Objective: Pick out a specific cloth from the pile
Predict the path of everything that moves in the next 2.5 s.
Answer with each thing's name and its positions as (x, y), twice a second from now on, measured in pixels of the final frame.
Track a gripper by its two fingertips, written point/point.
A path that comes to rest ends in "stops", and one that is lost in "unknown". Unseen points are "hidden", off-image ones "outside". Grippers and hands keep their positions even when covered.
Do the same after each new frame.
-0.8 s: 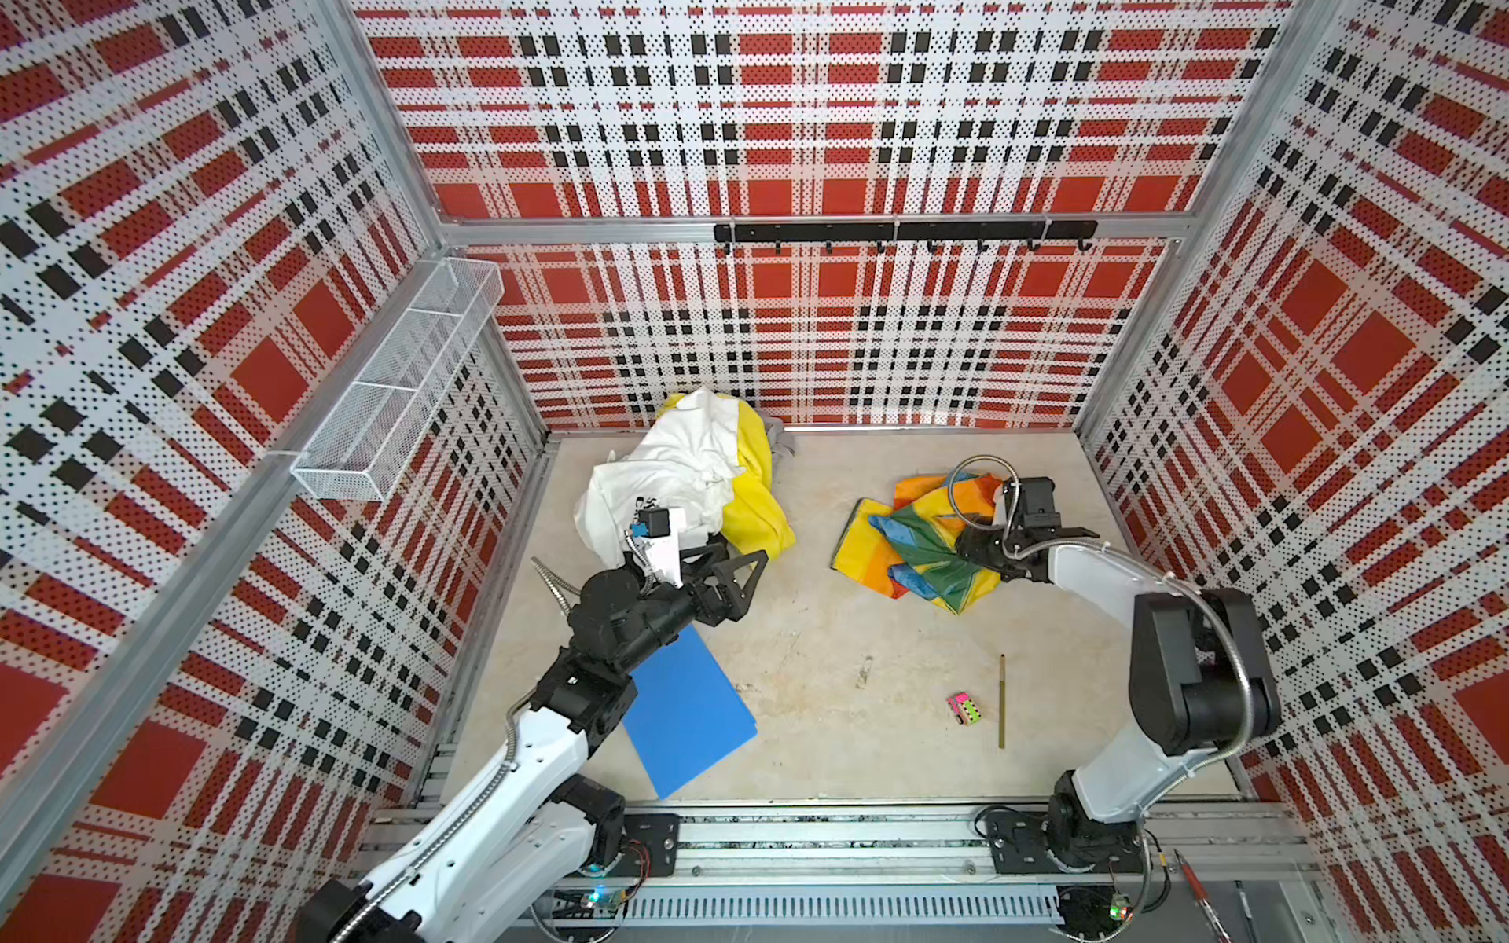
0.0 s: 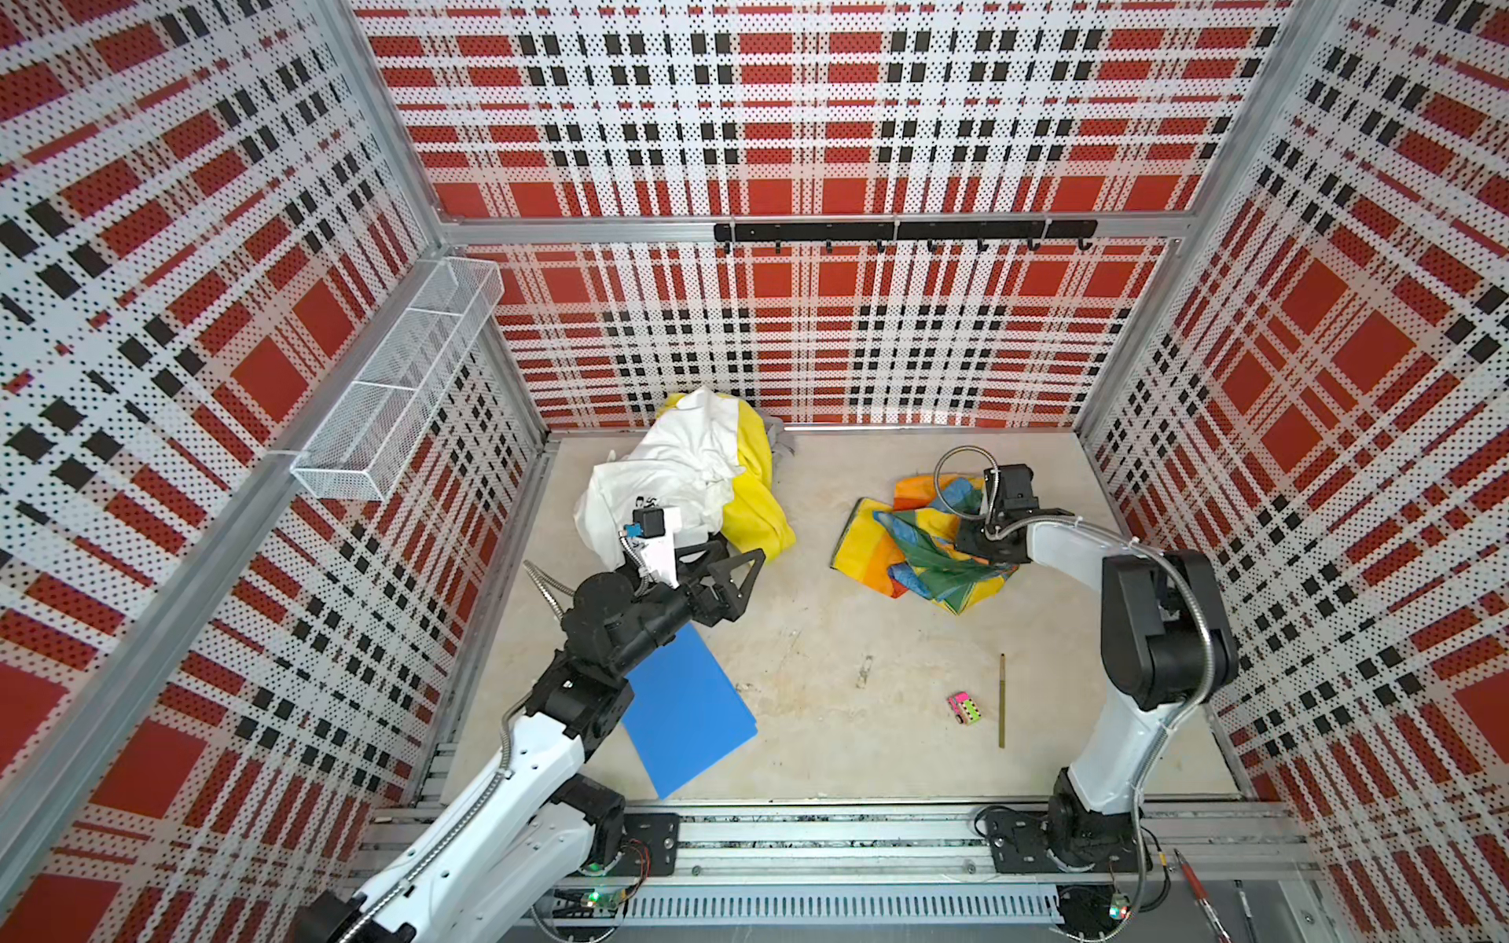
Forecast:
left gripper: (726, 540)/(764, 552) (726, 540)/(764, 552) (706, 537)/(741, 548) (649, 550)/(684, 549) (622, 570)/(664, 574) (619, 555)/(660, 555)
right gripper: (955, 540)/(960, 530) (952, 516)/(957, 507) (989, 510)/(1001, 485) (1016, 544)/(1046, 537) (1021, 558)/(1061, 560) (1009, 553)/(1049, 556)

